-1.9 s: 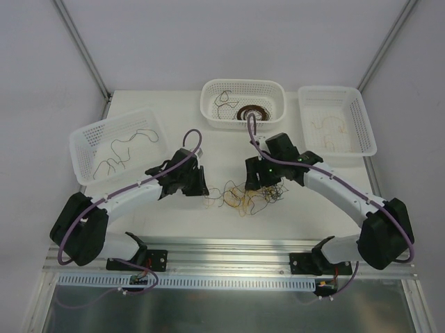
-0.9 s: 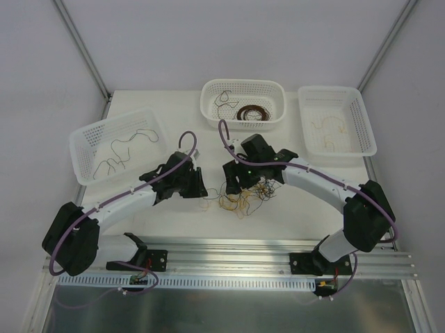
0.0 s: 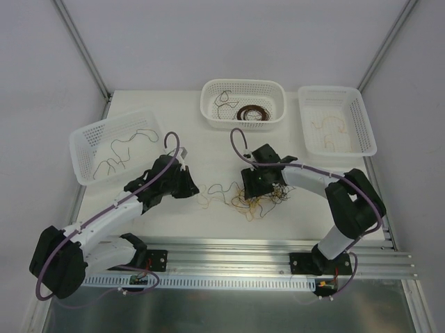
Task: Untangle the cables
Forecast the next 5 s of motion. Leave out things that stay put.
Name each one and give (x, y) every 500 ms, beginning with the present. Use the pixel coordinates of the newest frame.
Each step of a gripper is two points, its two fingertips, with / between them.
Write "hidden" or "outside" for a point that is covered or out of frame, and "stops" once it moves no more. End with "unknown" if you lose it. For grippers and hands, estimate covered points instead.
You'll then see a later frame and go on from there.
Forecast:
tangle of dark and yellow cables: (256, 197) (270, 196) (285, 195) (291, 195) stops
thin yellow cable: (224, 200) (181, 178) (138, 156) (154, 155) (186, 162) (193, 154) (196, 150) (196, 154) (204, 162) (238, 133) (301, 106)
thin yellow cable: (251, 204) (263, 202) (275, 201) (280, 200) stops
thin yellow cable: (251, 204) (263, 202) (276, 201) (281, 200) stops
robot's left gripper: (198, 190)/(198, 190) (162, 164)/(163, 164) (94, 132)/(96, 131) (138, 137)/(139, 137) (177, 144)/(178, 144) (186, 140)/(187, 140) (188, 138)/(189, 138) (182, 142)/(183, 142) (191, 161)/(192, 161) (201, 169)/(209, 169) (191, 167)/(214, 168)
robot's right gripper: (245, 198)/(256, 195) (272, 190)/(279, 192) (277, 192)/(284, 194) (265, 174)/(280, 173) (227, 171)/(240, 158) (201, 172)/(211, 159) (195, 183)/(202, 174) (201, 180)/(201, 180) (213, 167)/(213, 167) (241, 138)/(241, 138) (297, 105)/(297, 105)

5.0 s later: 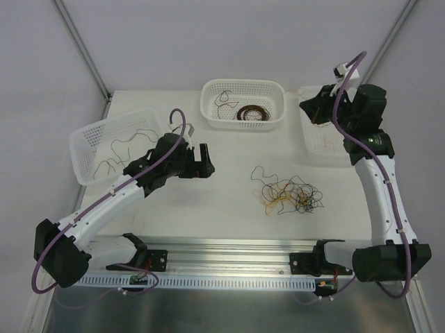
tangle of dark and yellow cables: (291, 195) (291, 195) (291, 195) (291, 195) (284, 191) (260, 179) (240, 173) (232, 180) (231, 181) (226, 185) (221, 190)
thin yellow cable: (306, 104) (333, 119) (329, 128) (329, 128) (329, 128) (329, 128) (329, 128) hidden hidden hidden (329, 128)
thin yellow cable: (280, 200) (280, 200) (280, 200) (280, 200) (274, 197) (256, 187) (243, 180) (242, 183) (242, 183) (235, 183) (228, 184)
thin yellow cable: (281, 200) (281, 200) (281, 200) (281, 200) (275, 197) (257, 187) (243, 180) (241, 183) (240, 183) (233, 185) (227, 186)
robot's left gripper: (191, 168)/(214, 169) (188, 176)/(211, 177) (189, 179)/(212, 180) (191, 183)/(214, 183) (190, 191)/(213, 189) (190, 189)/(213, 188) (187, 183)/(210, 183) (204, 165)/(224, 171) (224, 165)/(240, 173) (235, 166)/(236, 167) (227, 160)/(228, 160)
robot's right gripper: (301, 103)/(301, 103) (329, 104)/(335, 105) (308, 116)/(326, 121) (273, 179)/(290, 181) (273, 180)/(280, 181) (265, 150)/(265, 150) (276, 119)/(276, 119) (242, 133)/(242, 133) (240, 126)/(240, 126) (249, 125)/(253, 124) (245, 167)/(255, 166)

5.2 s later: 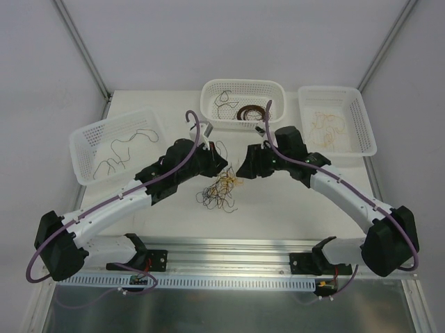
tangle of dark and yellow cables: (219, 191) (222, 193) (219, 194) (219, 193) (221, 192) (224, 185) (223, 181) (220, 182) (221, 185) (227, 191) (227, 192)
thin yellow cable: (226, 184) (225, 186) (223, 187) (224, 187) (229, 187) (239, 181) (259, 157) (279, 133) (282, 139) (262, 185) (261, 191)
thin yellow cable: (225, 186) (223, 188) (222, 189) (222, 188) (227, 189) (233, 185) (232, 185) (227, 189) (226, 194) (232, 199) (232, 199)
robot's left gripper: (226, 162)/(227, 162) (226, 163)/(226, 163) (225, 164)/(226, 164) (224, 165)/(225, 165) (208, 166)/(209, 166) (188, 176)/(189, 176) (182, 192)/(183, 192) (176, 195)/(177, 195) (165, 195)/(165, 195) (167, 189)/(177, 187) (190, 177)/(208, 177)
robot's right gripper: (237, 174)/(246, 172) (228, 181)/(237, 175) (227, 182)/(234, 172) (225, 184)/(227, 181) (231, 184)/(231, 184) (253, 160)/(253, 160) (292, 123)/(292, 123) (334, 76)/(334, 76) (365, 48)/(365, 48) (283, 177)/(296, 178) (259, 178)/(273, 174)

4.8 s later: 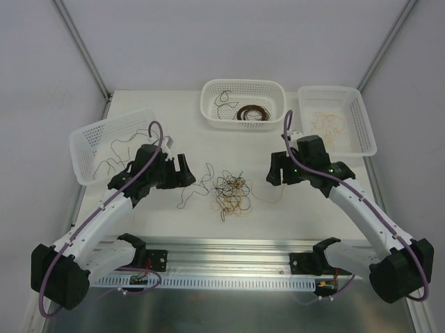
tangle of dark and yellow cables: (227, 192) (227, 192) (227, 192) (223, 185) (204, 164) (179, 165) (187, 184) (191, 188) (193, 190) stops
thin yellow cable: (260, 191) (261, 191) (262, 191) (263, 187) (269, 165) (292, 143) (304, 120) (318, 123) (327, 125) stops
thin yellow cable: (232, 199) (232, 199) (231, 199) (229, 191) (213, 168) (187, 171) (193, 178) (195, 181) (196, 182) (196, 183) (195, 187)
robot's left gripper: (176, 181)/(195, 179) (208, 174)/(224, 174) (222, 179)/(232, 179) (222, 173)/(223, 173) (177, 150)/(178, 150) (169, 161)/(170, 161) (195, 194)/(196, 194) (183, 193)/(202, 193) (179, 193)/(200, 192) (179, 196)/(199, 194) (184, 185)/(204, 183)
robot's right gripper: (268, 179)/(283, 176) (250, 181)/(261, 177) (242, 184)/(252, 179) (248, 177)/(248, 177) (289, 137)/(289, 137) (313, 107)/(313, 107) (332, 70)/(332, 70) (359, 52)/(359, 52) (343, 94)/(351, 95) (322, 106)/(346, 114) (262, 160)/(283, 161)

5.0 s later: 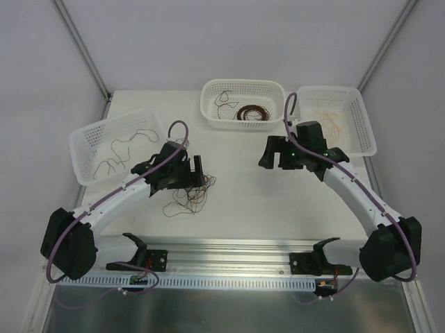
tangle of dark and yellow cables: (193, 192) (206, 199) (224, 201) (225, 201) (222, 204) (241, 192) (268, 180) (274, 181) (271, 187) (269, 193) (269, 193)
thin yellow cable: (195, 187) (208, 194) (219, 193) (220, 193) (215, 195) (201, 178) (194, 164) (192, 172) (190, 184) (192, 193) (185, 184)
robot's left gripper: (185, 184)/(205, 183) (224, 193)/(242, 197) (212, 174)/(231, 176) (199, 182)/(214, 179) (205, 182)/(206, 181) (174, 159)/(175, 159) (114, 135)/(115, 135) (73, 140)/(75, 140) (114, 156)/(115, 156) (146, 166)/(147, 166) (134, 157)/(135, 157)
robot's right gripper: (260, 163)/(281, 163) (260, 163)/(281, 160) (252, 171)/(272, 166) (231, 187)/(250, 180) (224, 199)/(239, 192) (251, 189)/(252, 189) (294, 170)/(295, 170) (314, 167)/(314, 167) (297, 168)/(302, 170) (256, 177)/(275, 170) (237, 192)/(250, 182)

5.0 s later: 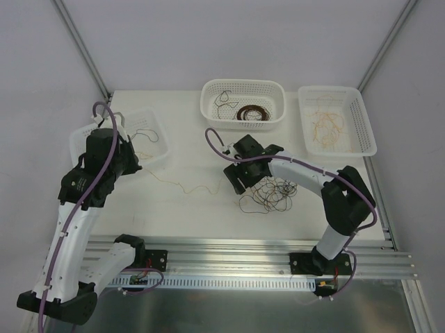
tangle of dark and yellow cables: (269, 193) (276, 194) (299, 200) stops
thin yellow cable: (185, 185) (180, 175) (132, 184) (125, 154) (184, 161) (185, 157) (190, 157) (194, 158) (222, 148) (264, 121) (305, 95)
robot's left gripper: (136, 158)/(137, 158) (102, 140)/(104, 140) (61, 137)/(62, 136) (117, 137)/(118, 137) (158, 134)/(159, 134) (168, 134)/(169, 134) (168, 137)/(169, 137) (169, 147)/(170, 147) (189, 173)/(190, 173) (199, 178)/(216, 172) (196, 183)/(215, 178)
robot's right gripper: (237, 192)/(250, 182) (260, 183)/(260, 183) (293, 179)/(293, 179) (269, 174)/(284, 174) (230, 170)/(243, 158) (203, 179)/(212, 167) (195, 180)/(202, 173) (208, 162)/(208, 162) (235, 133)/(235, 133) (278, 88)/(278, 88) (345, 56)/(345, 56)

